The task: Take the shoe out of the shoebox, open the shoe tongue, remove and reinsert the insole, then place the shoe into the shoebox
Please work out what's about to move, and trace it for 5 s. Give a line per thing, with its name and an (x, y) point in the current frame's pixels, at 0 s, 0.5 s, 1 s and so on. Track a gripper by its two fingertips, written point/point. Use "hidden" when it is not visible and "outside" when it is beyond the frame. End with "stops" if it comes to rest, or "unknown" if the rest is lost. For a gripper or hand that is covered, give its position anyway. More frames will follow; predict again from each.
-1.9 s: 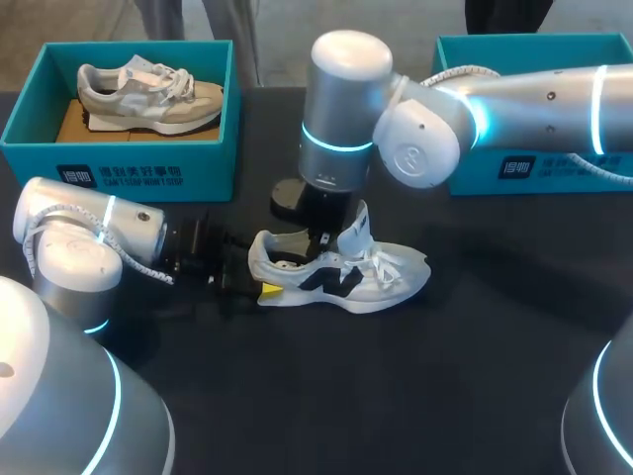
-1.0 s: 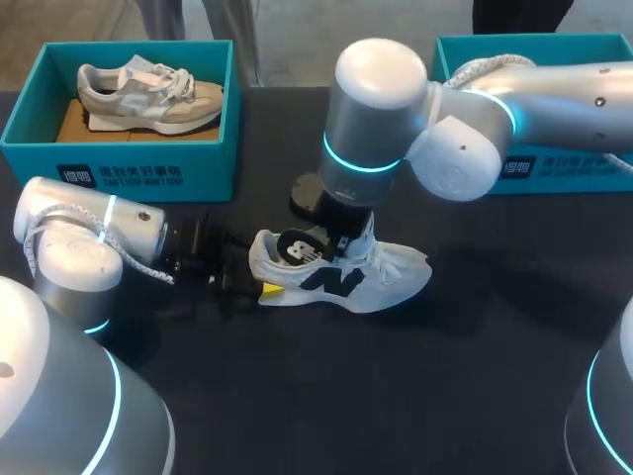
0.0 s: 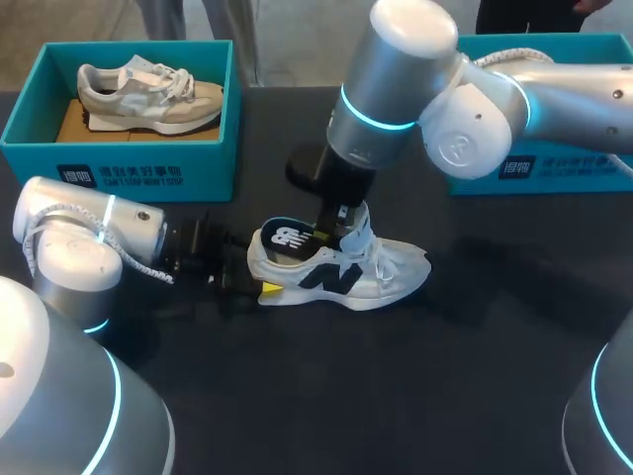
black insole: (330, 255) (327, 245) (318, 240) (306, 239) (300, 237) (299, 237) (299, 237) (299, 237) (299, 237) (295, 219) (291, 197)
robot's right gripper: (320, 236)/(320, 236) (322, 224)/(322, 223) (308, 226)/(308, 225) (296, 226)/(296, 226) (286, 225)/(286, 222) (294, 231)/(292, 217) (293, 230)/(290, 219) (288, 234)/(285, 225) (280, 238)/(278, 231) (273, 217)/(273, 216) (265, 179)/(265, 178)

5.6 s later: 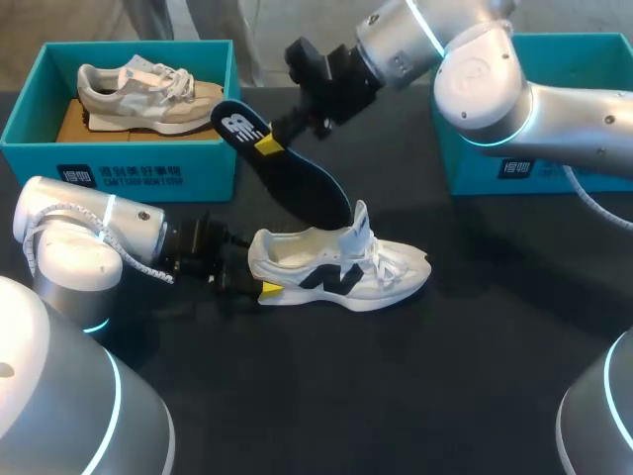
black insole: (286, 170) (280, 152) (280, 110) (288, 80) (296, 62) (299, 57) (299, 57) (299, 47) (311, 69) (324, 90) (336, 112)
robot's right gripper: (259, 149)/(259, 148) (259, 146)/(259, 145) (259, 92)/(259, 91) (267, 42)/(267, 42) (269, 28)/(269, 28) (270, 29)/(269, 28) (270, 29)/(269, 28) (271, 18)/(271, 17) (292, 27)/(292, 27) (306, 50)/(306, 50) (318, 76)/(319, 76)

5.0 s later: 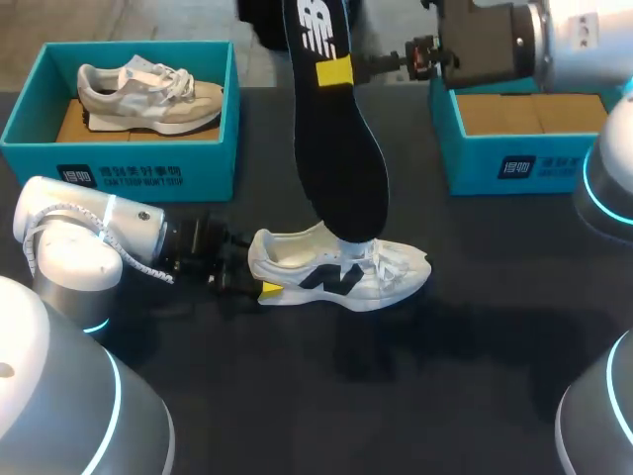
black insole: (336, 112) (350, 122) (373, 127) (405, 133) (415, 145) stops
robot's left gripper: (281, 255)/(280, 288) (281, 255)/(280, 288) (281, 255)/(280, 288) (281, 255)/(280, 288) (281, 255)/(280, 288) (281, 255)/(280, 288) (278, 255)/(277, 287) (268, 250)/(265, 289) (256, 239)/(251, 280) (251, 229)/(241, 272) (251, 221)/(239, 263)
robot's right gripper: (318, 76)/(319, 76) (337, 92)/(337, 92) (355, 90)/(355, 90) (397, 93)/(398, 93) (404, 110)/(404, 110) stops

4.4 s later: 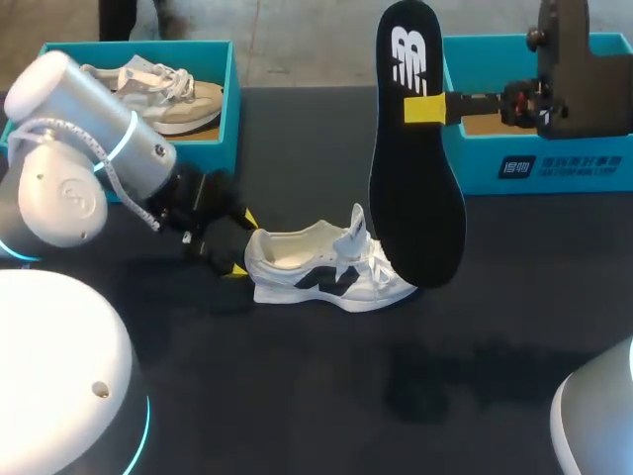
robot's left gripper: (251, 230)/(243, 272) (251, 224)/(239, 266) (252, 221)/(240, 264) (255, 217)/(247, 261) (258, 214)/(250, 258) (259, 215)/(250, 259) (268, 211)/(259, 256) (304, 202)/(295, 245) (327, 207)/(320, 246) (334, 224)/(327, 255) (330, 243)/(329, 246)

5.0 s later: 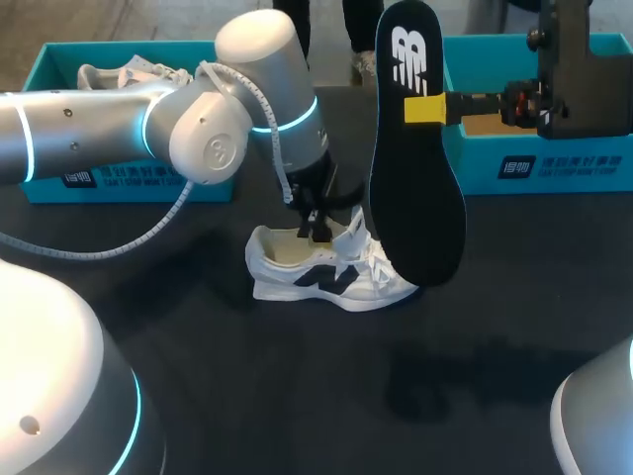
white sneaker with black logo: (334, 267) (324, 262) (320, 256) (323, 255) (329, 260) (333, 265) stops
black insole: (416, 149) (416, 149) (416, 149) (416, 149) (416, 149) (416, 149) (416, 149) (416, 149) (418, 146) (428, 129) (442, 106)
robot's left gripper: (330, 243)/(329, 246) (326, 240)/(325, 242) (326, 236)/(324, 236) (332, 236)/(331, 237) (340, 245)/(338, 244) (345, 253)/(343, 253) (378, 240)/(342, 241) (383, 191)/(332, 207) (363, 177)/(316, 203) (350, 158)/(309, 193) (321, 133)/(292, 178)
robot's right gripper: (405, 111)/(405, 111) (405, 111)/(405, 111) (405, 111)/(405, 111) (405, 111)/(405, 111) (405, 111)/(405, 111) (405, 111)/(405, 111) (405, 111)/(405, 111) (405, 111)/(405, 111) (405, 111)/(405, 111) (421, 91)/(421, 92) (439, 63)/(439, 64)

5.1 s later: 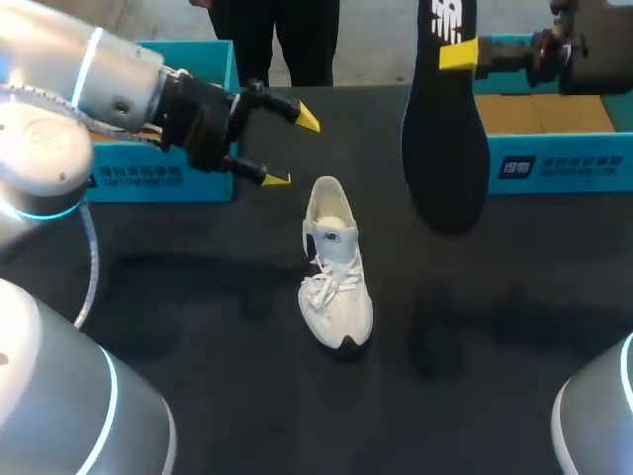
black insole: (445, 101) (443, 90) (437, 89) (424, 91) (392, 109) (364, 129) (353, 137) (354, 153) (360, 157) (354, 153) (351, 153)
robot's left gripper: (316, 129)/(290, 176) (298, 115)/(288, 165) (292, 114)/(291, 164) (305, 115)/(303, 160) (322, 107)/(323, 152) (332, 115)/(332, 158) (344, 119)/(343, 160) (339, 124)/(340, 162) (342, 138)/(343, 159) (350, 143)/(352, 158) (350, 148)/(350, 151)
robot's right gripper: (440, 60)/(440, 61) (434, 47)/(434, 48) (427, 43)/(427, 45) (421, 52)/(421, 54) (386, 63)/(386, 64) (362, 81)/(362, 83) (350, 91)/(350, 92) (350, 107)/(350, 108) (351, 113)/(351, 114) (344, 108)/(345, 109) (344, 107)/(344, 112)

